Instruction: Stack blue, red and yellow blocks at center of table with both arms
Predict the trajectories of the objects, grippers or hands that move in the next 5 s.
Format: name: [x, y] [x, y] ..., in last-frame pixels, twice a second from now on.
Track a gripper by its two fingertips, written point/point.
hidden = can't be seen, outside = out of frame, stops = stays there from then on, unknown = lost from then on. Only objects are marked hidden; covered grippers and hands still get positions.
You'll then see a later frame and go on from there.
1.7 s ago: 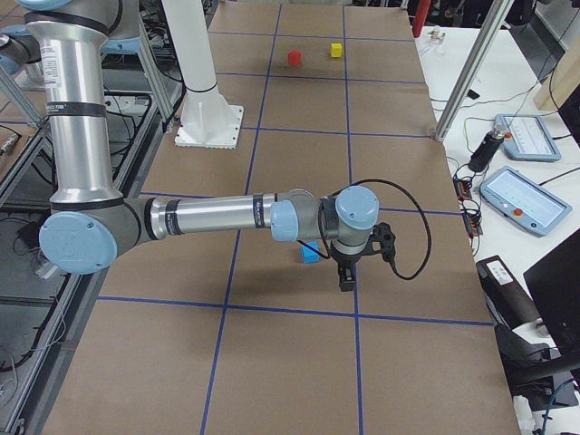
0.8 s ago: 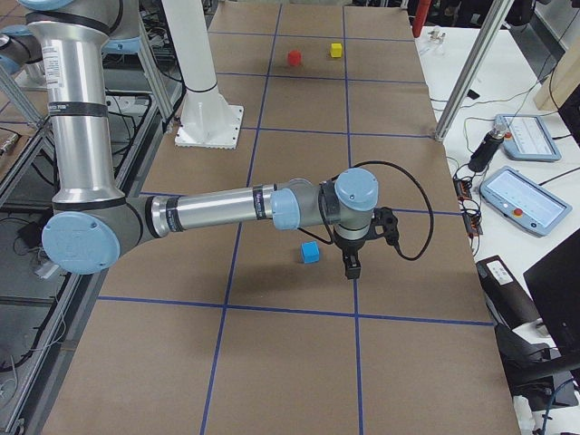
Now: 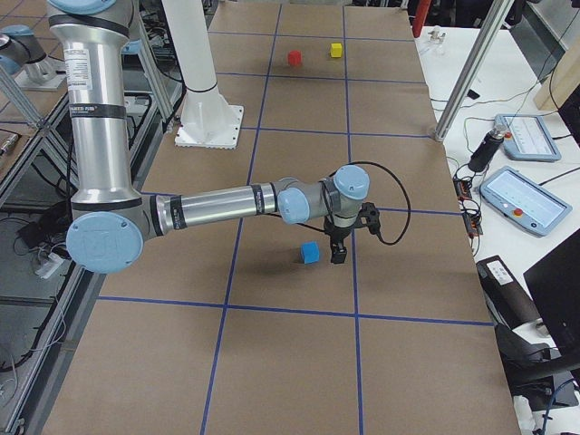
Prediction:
blue block: [310, 252] [310, 252] [310, 252] [310, 252] [310, 252] [327, 219] [345, 184] [357, 152] [354, 130] [349, 121] [342, 121]
robot's right gripper: [329, 235]/[334, 261] [317, 232]/[323, 256] [307, 237]/[314, 260] [306, 240]/[313, 261] [309, 240]/[315, 259] [318, 233]/[322, 245] [347, 186]/[351, 199] [358, 145]/[361, 154] [355, 124]/[357, 133] [349, 115]/[351, 123] [340, 114]/[341, 122]

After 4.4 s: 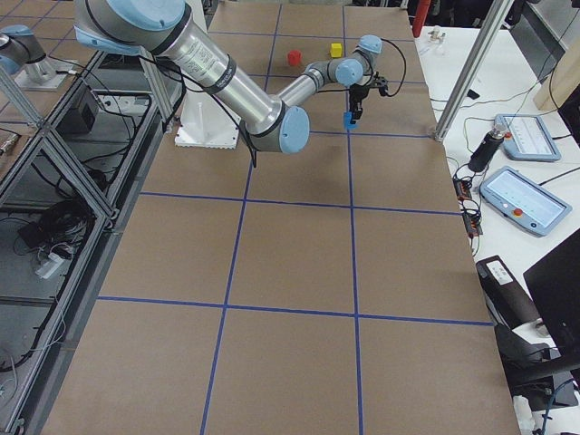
blue block: [350, 121] [343, 121] [336, 122] [334, 124] [331, 126] stops
robot's left gripper: outside outside outside outside outside outside outside/[338, 1] [330, 13]/[330, 21] [317, 34]/[312, 42] [308, 45]/[301, 52] [303, 46]/[295, 53]
robot's right gripper: [350, 116]/[352, 123] [341, 114]/[342, 122] [337, 118]/[337, 125] [333, 120]/[333, 128] [331, 122]/[331, 130] [331, 115]/[331, 128] [337, 105]/[336, 120] [353, 122]/[353, 140] [357, 140]/[360, 158] [356, 145]/[359, 163] [355, 145]/[359, 163]

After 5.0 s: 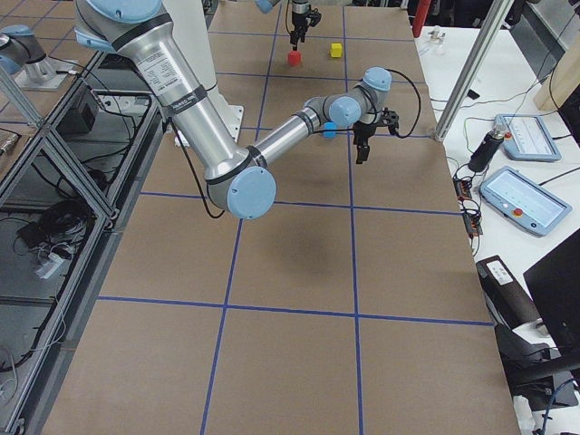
red block: [295, 58] [295, 58] [295, 58] [295, 58] [295, 58] [296, 58] [299, 57] [310, 65] [319, 74] hidden hidden
robot's left gripper: [303, 46]/[296, 53] [300, 49]/[293, 56] [299, 51]/[291, 59] [297, 54]/[289, 62] [298, 57]/[290, 65] [297, 59]/[292, 64] [298, 56]/[294, 60] [312, 65]/[310, 71] [325, 83]/[323, 90] [329, 104]/[329, 111] [330, 111]/[331, 118]

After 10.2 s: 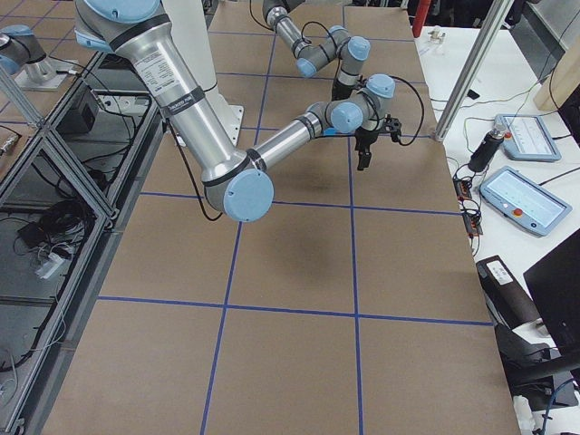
robot's left gripper: [331, 118]/[331, 125] [331, 118]/[331, 125] [331, 117]/[331, 125] [331, 116]/[331, 125] [333, 112]/[333, 124] [339, 94]/[339, 104] [344, 62]/[345, 70] [346, 44]/[346, 53] [346, 38]/[347, 47] [345, 41]/[346, 50] [342, 41]/[343, 50]

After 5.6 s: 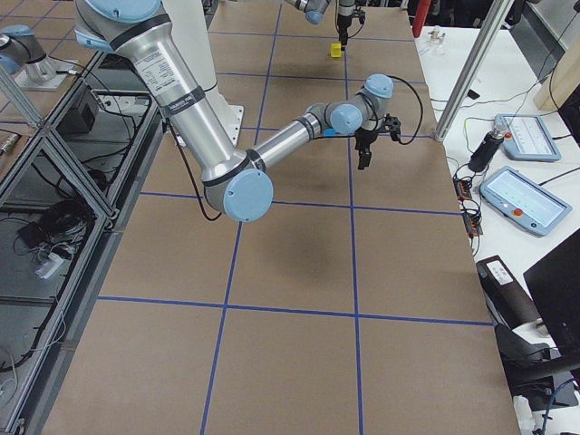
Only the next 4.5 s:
yellow block: [336, 50] [335, 49] [334, 49] [334, 48] [340, 49] [341, 65] [343, 81] [343, 94] [339, 98] [336, 102]
robot's left gripper: [340, 44]/[342, 53] [337, 47]/[338, 56] [336, 48]/[338, 56] [334, 46]/[335, 51] [339, 46]/[340, 51] [345, 57]/[345, 64] [343, 74]/[343, 81] [342, 90]/[342, 98] [336, 97]/[336, 105] [335, 100]/[334, 108]

